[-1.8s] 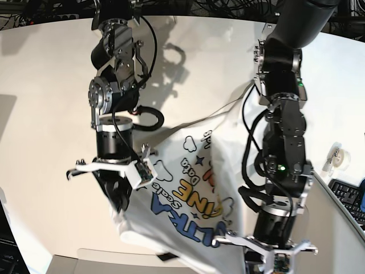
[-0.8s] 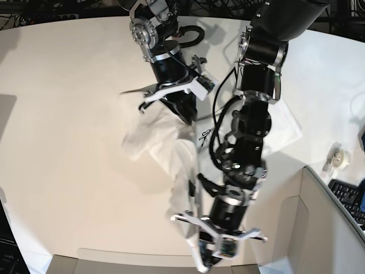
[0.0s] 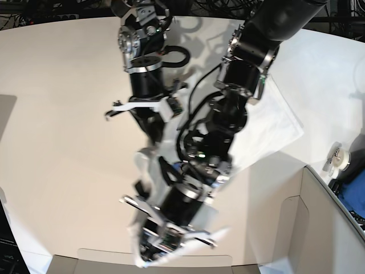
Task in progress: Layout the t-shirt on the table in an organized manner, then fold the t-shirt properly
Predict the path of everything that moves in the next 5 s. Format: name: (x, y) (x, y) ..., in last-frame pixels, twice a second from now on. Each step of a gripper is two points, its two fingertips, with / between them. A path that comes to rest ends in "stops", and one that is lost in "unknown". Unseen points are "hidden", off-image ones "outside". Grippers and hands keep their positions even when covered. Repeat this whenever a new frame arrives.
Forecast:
white printed t-shirt: (210, 144) (176, 124) (162, 119) (157, 120) (156, 119) (148, 114) (141, 110) stops
robot's left gripper: (153, 267)/(152, 266) (86, 196)/(86, 195) (72, 151)/(66, 133) (146, 192)/(129, 177) (255, 156)/(238, 148) (276, 134)/(259, 127) (277, 125)/(260, 119) (292, 151)/(274, 148) (284, 149)/(275, 154) (268, 141)/(257, 144) (266, 142)/(256, 145)
robot's right gripper: (153, 138)/(152, 138) (93, 103)/(92, 103) (88, 85)/(80, 86) (55, 107)/(36, 104) (141, 101)/(123, 110) (125, 64)/(108, 75) (84, 44)/(72, 59) (61, 57)/(45, 66) (85, 62)/(69, 72) (92, 64)/(76, 75) (92, 64)/(76, 75)

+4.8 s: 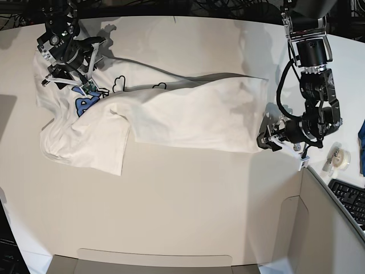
white printed t-shirt: (138, 109) (138, 109) (138, 109) (138, 109) (138, 109) (138, 109) (137, 108) (144, 118) stops
robot's left gripper: (266, 141)/(256, 144) (288, 142)/(275, 141) (275, 93)/(263, 83) (251, 72)/(245, 59) (257, 85)/(252, 73) (252, 81)/(252, 81) (244, 160)/(244, 160) (221, 203)/(221, 203) (256, 235)/(242, 225) (282, 214)/(259, 207) (286, 135)/(269, 135)
robot's right gripper: (92, 65)/(76, 75) (92, 64)/(76, 75) (94, 64)/(78, 75) (99, 61)/(83, 73) (99, 60)/(84, 72) (99, 60)/(84, 72) (99, 59)/(84, 70) (101, 52)/(86, 63) (102, 50)/(86, 62) (99, 75)/(83, 87) (141, 105)/(125, 118)

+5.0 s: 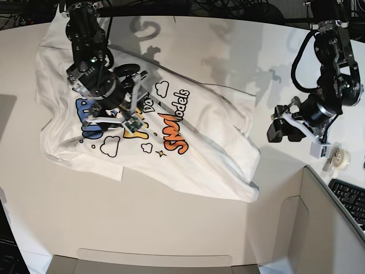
robot's left gripper: (286, 135)/(269, 135) (275, 93)/(258, 86) (256, 89)/(240, 77) (246, 102)/(234, 88) (247, 95)/(246, 94) (280, 123)/(279, 122) (274, 150)/(274, 149) (283, 125)/(267, 117) (284, 115)/(270, 114) (269, 103)/(256, 102) (261, 100)/(248, 101)
robot's right gripper: (141, 105)/(125, 118) (158, 96)/(145, 112) (139, 86)/(127, 100) (133, 81)/(122, 96) (132, 80)/(121, 94) (136, 80)/(125, 95) (130, 81)/(117, 95) (117, 109)/(101, 121) (80, 98)/(65, 106) (82, 103)/(67, 112) (83, 103)/(67, 112)

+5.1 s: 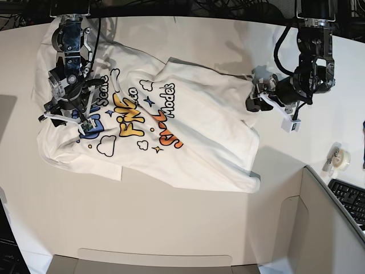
white printed t-shirt: (145, 114) (146, 114) (153, 115) (155, 115) (155, 115) (155, 115) (155, 115) (158, 122) (160, 128) (157, 122) (157, 122)
robot's left gripper: (261, 103)/(249, 104) (254, 106)/(254, 106) (284, 116)/(282, 115) (302, 98)/(293, 97) (275, 103)/(274, 103) (255, 127)/(255, 126) (242, 132)/(242, 131) (255, 132)/(255, 132) (257, 133)/(257, 133) (276, 159)/(270, 157) (311, 133)/(305, 132)
robot's right gripper: (83, 103)/(68, 112) (83, 103)/(68, 111) (83, 103)/(68, 111) (81, 104)/(66, 113) (89, 103)/(71, 111) (79, 66)/(61, 71) (60, 83)/(43, 84) (47, 114)/(32, 114) (57, 115)/(41, 117) (44, 119)/(27, 122) (36, 63)/(20, 60)

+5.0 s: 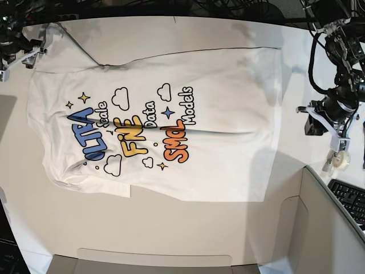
robot's left gripper: (311, 133)/(305, 132) (302, 110)/(296, 110) (301, 108)/(296, 107) (301, 108)/(296, 107) (302, 108)/(296, 107) (333, 86)/(327, 88) (298, 59)/(294, 62) (287, 48)/(282, 50) (284, 47)/(279, 50) (278, 52)/(273, 54) (267, 52)/(267, 52)
robot's right gripper: (36, 63)/(20, 60) (41, 44)/(33, 38) (57, 54)/(49, 49) (64, 53)/(57, 48) (64, 49)/(64, 49) (65, 53)/(64, 53) stops

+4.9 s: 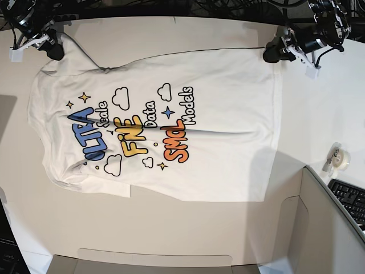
white printed t-shirt: (157, 122) (157, 119) (159, 117) (160, 116) (160, 111) (158, 105) (158, 114) (158, 127) (159, 132) stops
robot's left gripper: (268, 53)/(266, 53) (272, 54)/(272, 54) (286, 63)/(286, 63) (286, 62)/(285, 62) (289, 63)/(289, 63) (291, 63)/(291, 63) (295, 100)/(295, 100) (264, 109)/(264, 109) (265, 108)/(264, 108) (277, 115)/(271, 117) (299, 141)/(295, 144)
robot's right gripper: (65, 55)/(64, 54) (60, 50)/(60, 50) (52, 50)/(51, 50) (56, 44)/(55, 43) (57, 31)/(57, 31) (45, 30)/(44, 30) (61, 76)/(60, 76) (64, 102)/(63, 102) (74, 99)/(73, 98) (74, 103)/(62, 98) (59, 120)/(47, 113)

